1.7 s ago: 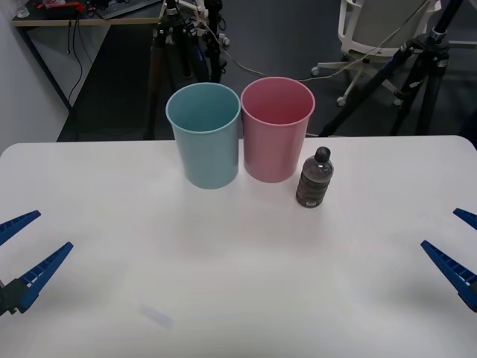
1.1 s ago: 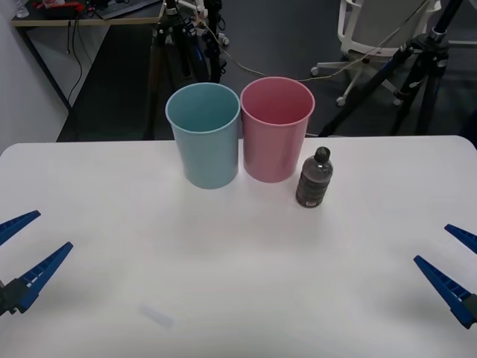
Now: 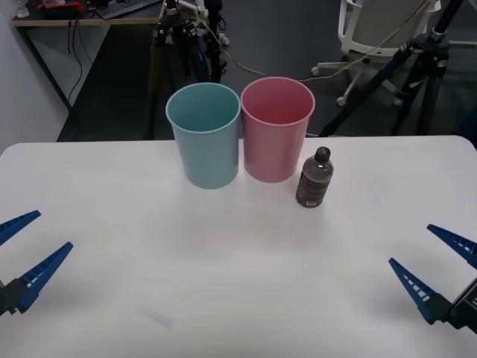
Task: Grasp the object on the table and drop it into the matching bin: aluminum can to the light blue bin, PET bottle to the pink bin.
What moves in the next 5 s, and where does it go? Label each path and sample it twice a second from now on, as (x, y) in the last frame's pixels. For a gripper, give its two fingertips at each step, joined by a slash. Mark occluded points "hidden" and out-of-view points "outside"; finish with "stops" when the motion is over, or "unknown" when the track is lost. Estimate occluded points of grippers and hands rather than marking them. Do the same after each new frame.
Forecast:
dark PET bottle with black cap: (315, 179) (315, 179) (315, 179) (315, 179) (315, 179) (315, 179) (315, 179) (315, 179) (313, 180) (321, 187) (331, 195)
robot's right gripper: (398, 261)/(432, 230) (355, 245)/(386, 218) (337, 228)/(367, 204) (321, 218)/(352, 196) (310, 204)/(342, 185) (299, 195)/(331, 177) (293, 185)/(327, 170) (290, 181)/(325, 166) (295, 176)/(316, 166) (303, 172)/(313, 168) (315, 184)/(325, 179)

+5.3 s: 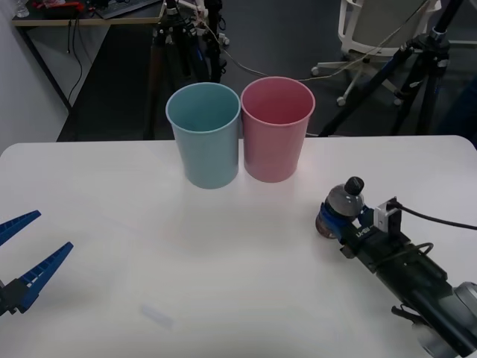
dark PET bottle with black cap: (341, 209) (356, 211) (366, 184) (366, 116) (354, 62) (327, 45) (301, 44) (292, 56) (284, 95) hidden hidden
robot's right gripper: (325, 203)/(335, 197) (340, 205)/(350, 199) (345, 179)/(355, 172) (346, 115)/(357, 108) (334, 60)/(345, 55) (309, 40)/(319, 37) (286, 43)/(297, 41) (278, 47)/(289, 45) (266, 48)/(302, 42) (264, 45)/(303, 39) (274, 44)/(313, 33)

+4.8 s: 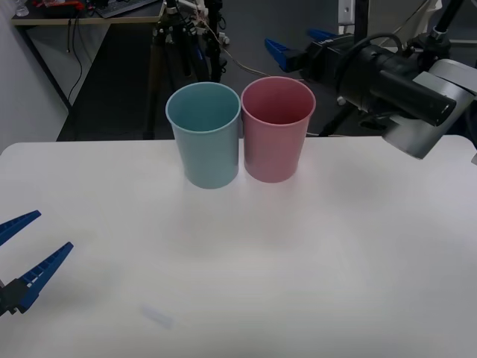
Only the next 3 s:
robot's right gripper: (269, 44)/(308, 36) (284, 49)/(323, 33) (323, 85)/(361, 62) (362, 130)/(403, 104) (379, 184)/(421, 155) (367, 227)/(401, 193) (350, 246)/(381, 208)

